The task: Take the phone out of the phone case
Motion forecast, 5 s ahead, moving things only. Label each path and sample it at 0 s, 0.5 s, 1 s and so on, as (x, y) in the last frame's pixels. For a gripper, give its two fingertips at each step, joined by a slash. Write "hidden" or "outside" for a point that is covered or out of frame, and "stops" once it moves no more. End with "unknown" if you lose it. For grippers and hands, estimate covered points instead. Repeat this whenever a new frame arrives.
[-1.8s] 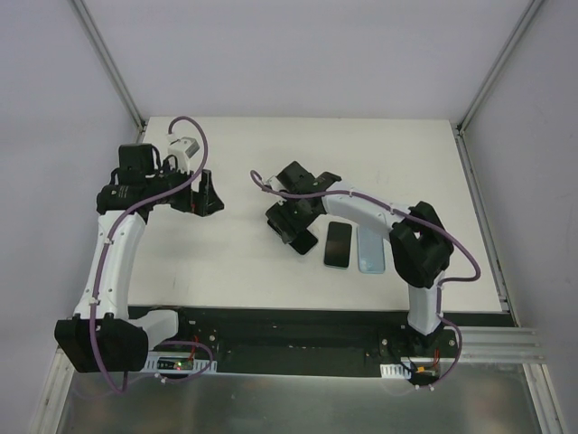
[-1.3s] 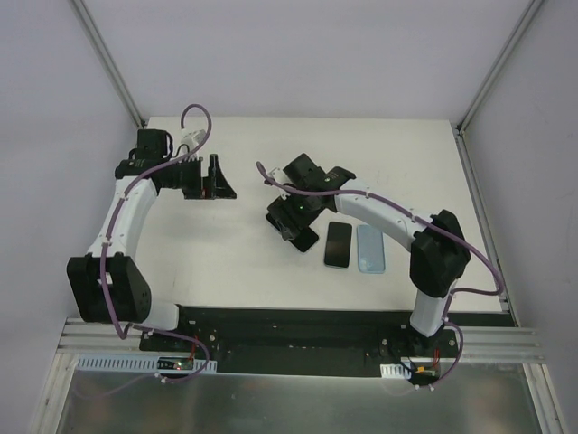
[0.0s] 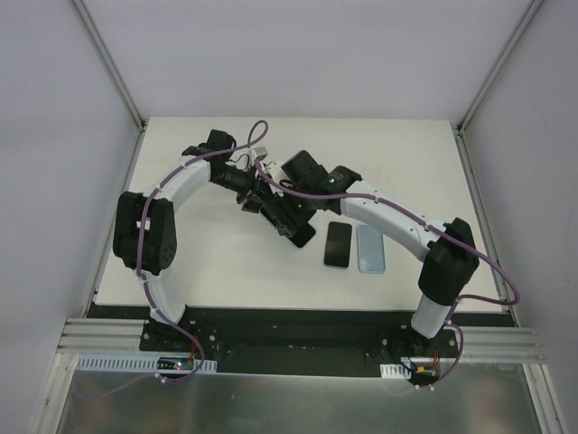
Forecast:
black phone in clear case: (288, 223) (288, 223) (287, 220) (283, 215) (279, 212) (279, 211) (282, 211) (283, 210) (288, 212) (291, 216) (294, 221)
left gripper: (275, 203)/(265, 212) (274, 203)/(267, 210) (273, 203)/(269, 207) (272, 201)/(269, 204) (270, 203)/(268, 204) (270, 203)/(268, 204) (272, 202)/(270, 204) (274, 200)/(272, 202) (281, 198)/(278, 199) (287, 193)/(284, 195) (289, 196)/(283, 199)
right gripper: (283, 235)/(298, 218) (283, 235)/(298, 217) (282, 233)/(298, 216) (284, 224)/(304, 214) (294, 212)/(315, 217) (294, 226)/(305, 227) (292, 227)/(299, 227) (292, 226)/(297, 227) (295, 228)/(299, 229) (298, 232)/(303, 232) (303, 237)/(307, 236)

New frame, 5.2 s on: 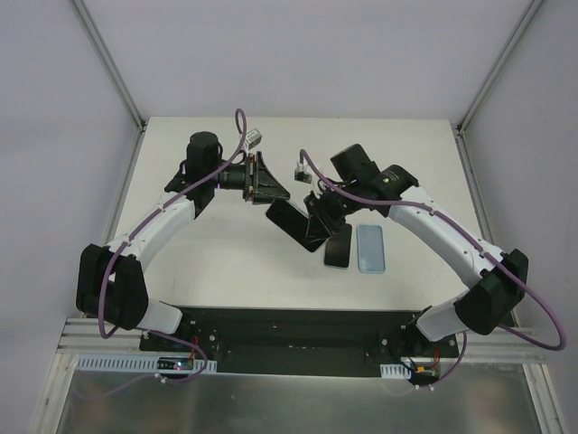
left gripper: (290, 197)/(280, 202) (290, 197)/(279, 203) (281, 190)/(271, 196) (260, 180)/(257, 182) (278, 194)/(275, 195) (284, 199)/(281, 201) (286, 198)/(280, 202) (289, 198)/(279, 202) (290, 196)/(279, 202) (294, 192)/(282, 200) (294, 187)/(288, 195)

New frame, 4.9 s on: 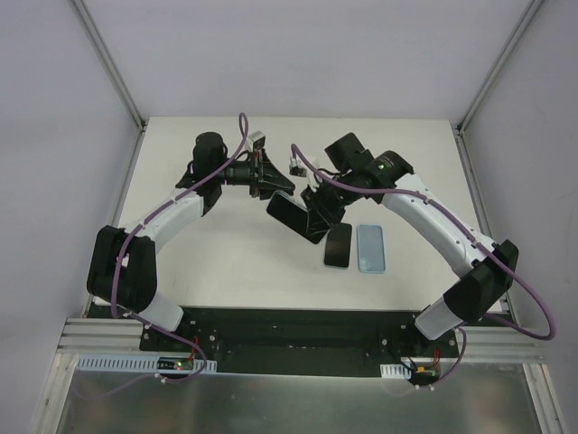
black phone in clear case: (298, 217) (292, 215) (290, 208) (288, 204) (284, 188) (279, 173) (278, 165) (278, 169) (279, 178) (285, 186) (291, 189)
left gripper: (295, 187)/(288, 195) (288, 189)/(284, 192) (284, 194)/(281, 195) (283, 193)/(280, 194) (279, 178)/(276, 180) (274, 164)/(271, 167) (272, 156)/(269, 159) (274, 164)/(271, 167) (278, 177)/(275, 179) (278, 190)/(275, 192) (279, 200)/(276, 200)
right gripper: (307, 232)/(311, 231) (302, 230)/(306, 229) (299, 224)/(304, 224) (298, 219)/(302, 219) (298, 196)/(302, 197) (299, 178)/(303, 180) (295, 169)/(299, 171) (296, 172)/(299, 175) (297, 180)/(301, 182) (300, 186)/(304, 187) (305, 189)/(309, 189)

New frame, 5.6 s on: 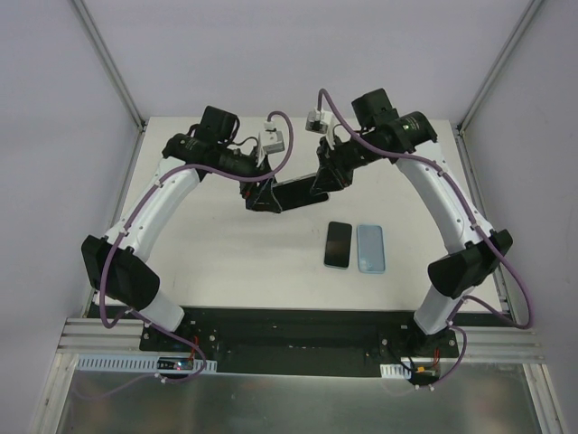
black phone in clear case: (298, 193) (298, 192) (296, 193) (293, 195) (291, 196) (290, 198) (288, 197) (289, 197) (287, 197) stops
right gripper: (311, 192)/(315, 191) (310, 192)/(314, 191) (308, 191)/(314, 190) (304, 189)/(314, 191) (300, 185)/(308, 184) (299, 181)/(302, 182) stops

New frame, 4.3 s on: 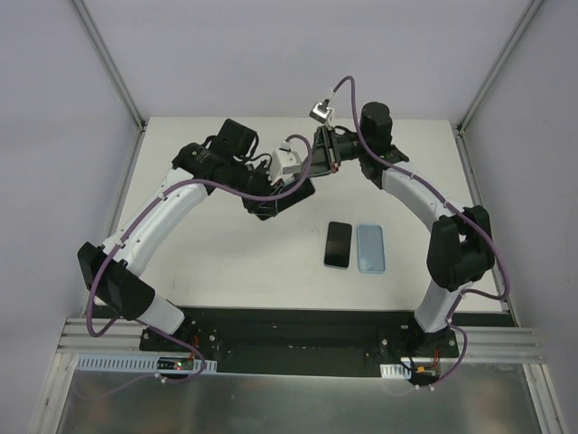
right gripper: (295, 177)/(299, 179) (295, 179)/(300, 181) (298, 171)/(304, 176) (302, 162)/(310, 169) (302, 169)/(306, 176) (297, 182)/(301, 187) (295, 182)/(299, 184) stops

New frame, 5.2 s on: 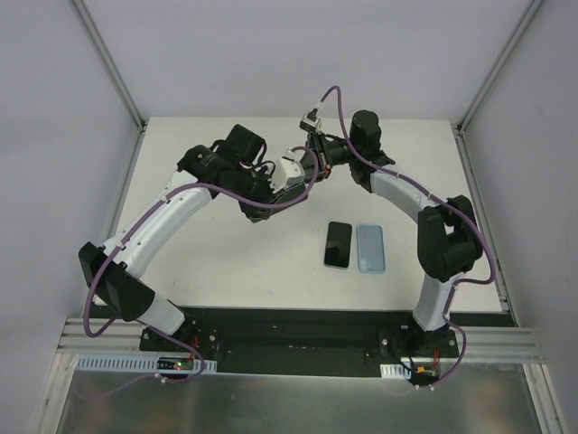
black phone in clear case: (277, 201) (277, 203) (288, 200) (278, 190) (275, 186) (279, 190) (279, 193) (279, 196) (282, 200) (285, 204) (288, 204)
left gripper: (268, 218)/(265, 216) (269, 218)/(266, 216) (279, 216)/(274, 214) (271, 209)/(267, 207) (271, 207)/(267, 206) (275, 211)/(270, 210) (275, 214)/(271, 213) (275, 217)/(271, 216) (278, 222)/(274, 221) (283, 229)/(277, 226) (284, 228)/(279, 226)
right gripper: (294, 181)/(299, 184) (294, 177)/(301, 183) (303, 167)/(310, 177) (312, 176)/(317, 179) (310, 192)/(316, 195) (300, 195)/(305, 197) (300, 199)/(305, 200) (301, 202)/(304, 204) (304, 207)/(308, 209) (308, 212)/(312, 213) (310, 213)/(313, 215)

